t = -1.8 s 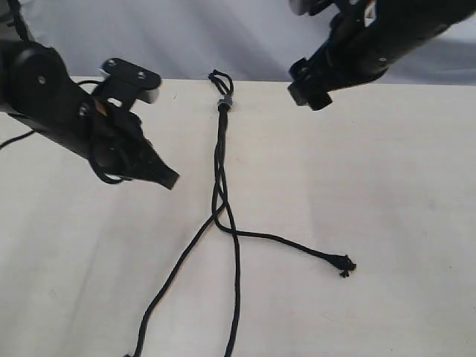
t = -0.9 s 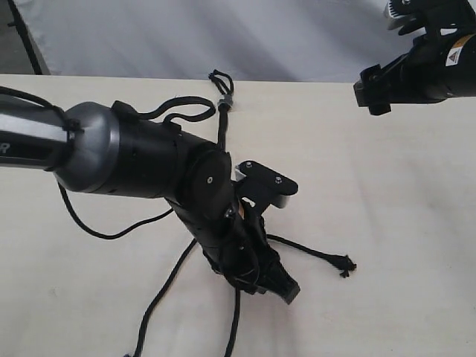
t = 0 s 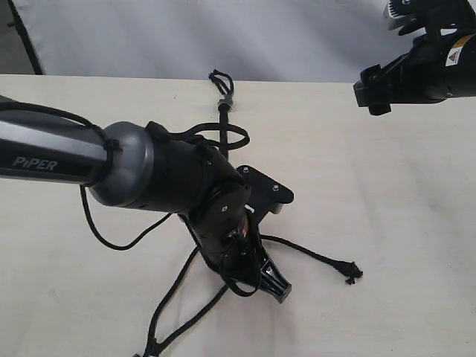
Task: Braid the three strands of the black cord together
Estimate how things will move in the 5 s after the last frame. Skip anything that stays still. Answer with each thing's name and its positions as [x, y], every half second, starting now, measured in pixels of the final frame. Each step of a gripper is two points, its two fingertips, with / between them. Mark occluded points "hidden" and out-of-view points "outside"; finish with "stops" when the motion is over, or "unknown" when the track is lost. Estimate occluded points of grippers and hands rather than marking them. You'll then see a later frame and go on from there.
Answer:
black three-strand cord: [219, 229] [205, 228] [213, 231] [218, 234] [220, 235] [221, 237] [221, 237] [221, 237] [216, 234] [210, 231] [211, 233]
robot's left gripper: [245, 282]/[246, 283] [182, 233]/[183, 234] [182, 245]/[182, 246] [214, 277]/[215, 279] [199, 266]/[208, 277] [189, 217]/[212, 247] [114, 105]/[119, 108] [84, 88]/[85, 88] [79, 86]/[79, 86] stops
robot's right gripper: [358, 92]/[416, 70] [358, 92]/[416, 70] [358, 92]/[416, 70] [358, 92]/[416, 70] [358, 92]/[415, 70] [356, 92]/[414, 73] [271, 142]/[323, 111] [205, 268]/[246, 217] [223, 316]/[236, 297] [257, 229]/[258, 227] [245, 287]/[246, 285]

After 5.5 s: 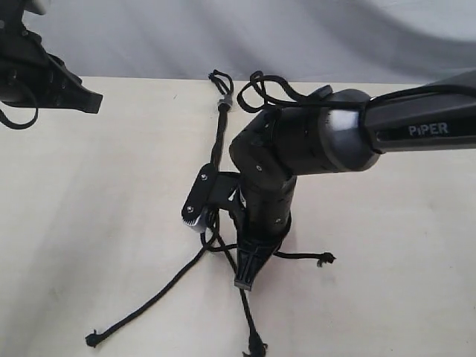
robot's left gripper: [79, 87]/[79, 87] [79, 87]/[79, 87] [79, 88]/[79, 88] [79, 90]/[79, 90] [83, 97]/[83, 97] [1, 39]/[2, 39] outside outside outside outside outside
robot's right gripper: [257, 254]/[257, 252] [221, 305]/[221, 303] [237, 274]/[238, 272] [222, 293]/[244, 233] [252, 133]/[288, 93] outside outside stops

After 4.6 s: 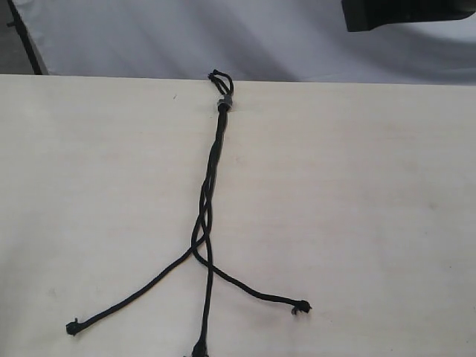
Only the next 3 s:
robot's right gripper: outside outside [396, 137]/[398, 136] [420, 249]/[422, 248] outside outside outside

